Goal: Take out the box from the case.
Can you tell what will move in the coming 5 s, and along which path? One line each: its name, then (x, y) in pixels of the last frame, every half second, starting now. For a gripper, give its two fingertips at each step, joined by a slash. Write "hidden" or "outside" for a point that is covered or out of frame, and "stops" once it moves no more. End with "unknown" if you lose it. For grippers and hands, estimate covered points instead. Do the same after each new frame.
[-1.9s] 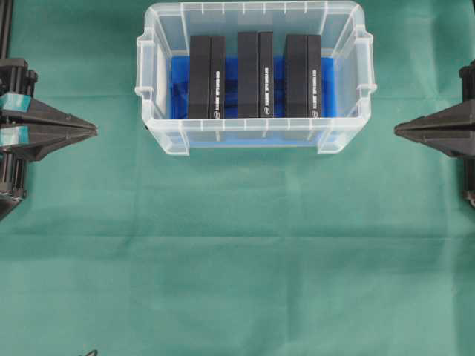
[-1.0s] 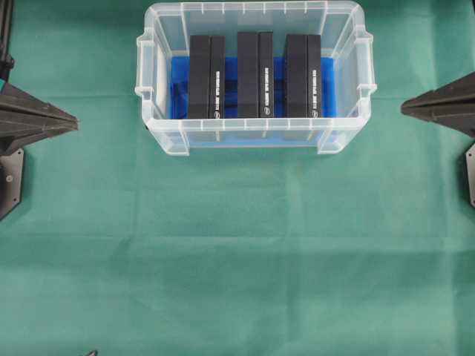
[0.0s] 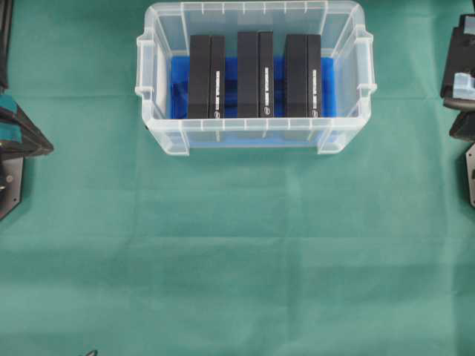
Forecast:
robot's left gripper: (46, 145)/(46, 145) (43, 142)/(43, 142) (25, 141)/(26, 141) (20, 125)/(21, 125) (17, 70)/(18, 70) outside/(25, 53) outside/(39, 54) stops
robot's right gripper: (456, 134)/(457, 132) (450, 134)/(451, 132) (461, 122)/(464, 121) (465, 112)/(467, 111) (462, 60)/(464, 60) (450, 42)/(462, 42) (429, 49)/outside (429, 47)/outside (428, 44)/outside (402, 33)/(462, 39) (327, 29)/(386, 32)

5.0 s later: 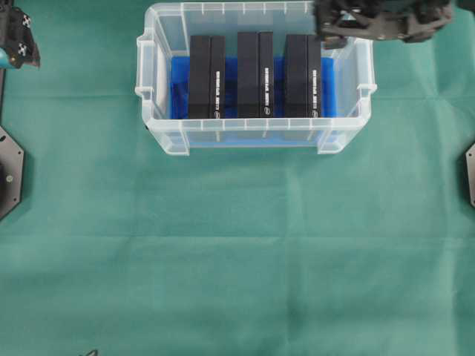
robot's right gripper: (327, 29)/(386, 32) (267, 43)/(325, 45) (230, 49)/(287, 53) (225, 54)/(282, 57) (225, 55)/(282, 58) (225, 56)/(282, 59) (224, 59)/(281, 61) (225, 68)/(280, 67) (228, 74)/(282, 71) (228, 74)/(281, 72) (226, 79)/(278, 76)

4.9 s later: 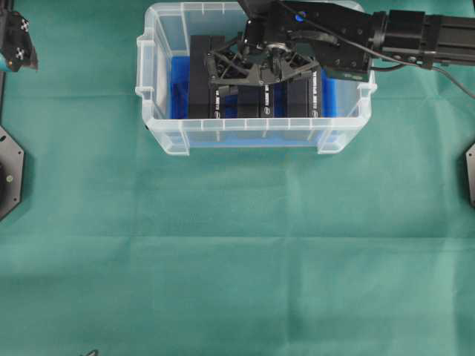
black rectangular box: (255, 82) (255, 82) (258, 82) (260, 82) (262, 74) (262, 55) (261, 43) stops
robot's right gripper: (227, 77)/(279, 75) (227, 80)/(278, 78) (236, 75)/(274, 74) (237, 73)/(274, 72) (240, 58)/(280, 58) (234, 17)/(278, 19) outside/(277, 3) (235, 1)/(282, 4) stops

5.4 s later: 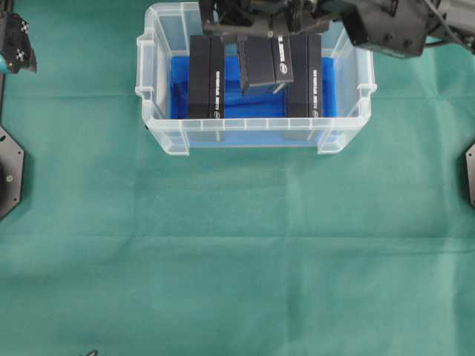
black rectangular box: (264, 49) (266, 90) (267, 134) (267, 178) (267, 208) (267, 221) (268, 234) (270, 239) (268, 235) (267, 233) (267, 231)
robot's left gripper: outside/(36, 58) outside/(33, 57) outside/(29, 63) outside/(26, 71) stops
robot's right gripper: (236, 12)/(284, 13) (237, 57)/(286, 57) (237, 117)/(287, 118) (242, 177)/(293, 178) (243, 190)/(293, 191) (244, 204)/(291, 204) (246, 223)/(287, 225) (250, 228)/(288, 229) (248, 226)/(286, 227) (244, 220)/(296, 222) (241, 220)/(294, 222)

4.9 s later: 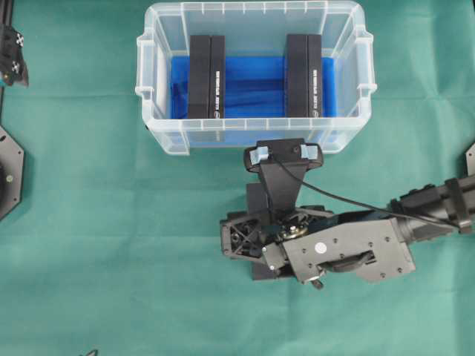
robot's left gripper: outside/(28, 72) outside/(30, 70) outside/(30, 70) outside/(34, 68) outside/(34, 68) outside/(35, 71) outside/(36, 70) outside/(39, 68) outside/(40, 67) outside/(41, 67) (17, 63)/(70, 62)
robot's right gripper: (243, 220)/(295, 222) (230, 218)/(285, 221) (237, 196)/(300, 197) (260, 199)/(324, 199) (328, 204)/(394, 205) (381, 199)/(447, 202) (400, 154)/(464, 155) (403, 80)/(463, 80) (409, 46)/(468, 46) stops

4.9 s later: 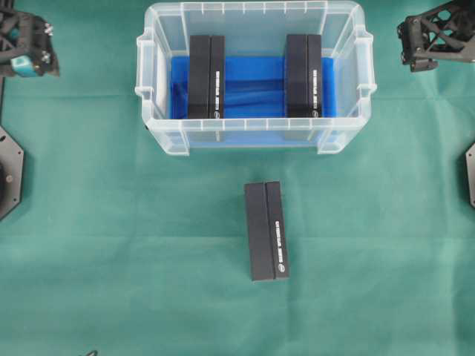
robot's left gripper: (5, 64)/(59, 63) (59, 54)/(114, 55) (129, 41)/(187, 44) (179, 48)/(237, 53) (175, 48)/(234, 54) (175, 49)/(234, 55) (174, 49)/(233, 55) (174, 55)/(230, 61) (173, 68)/(227, 73) (182, 75)/(233, 81) (184, 72)/(234, 78)
robot's right gripper: (409, 47)/(468, 47) (408, 47)/(467, 46) (407, 48)/(466, 46) (405, 47)/(463, 45) (402, 46)/(460, 44) (402, 45)/(460, 44) (400, 45)/(458, 43) (399, 44)/(456, 42) (397, 43)/(454, 42) stops

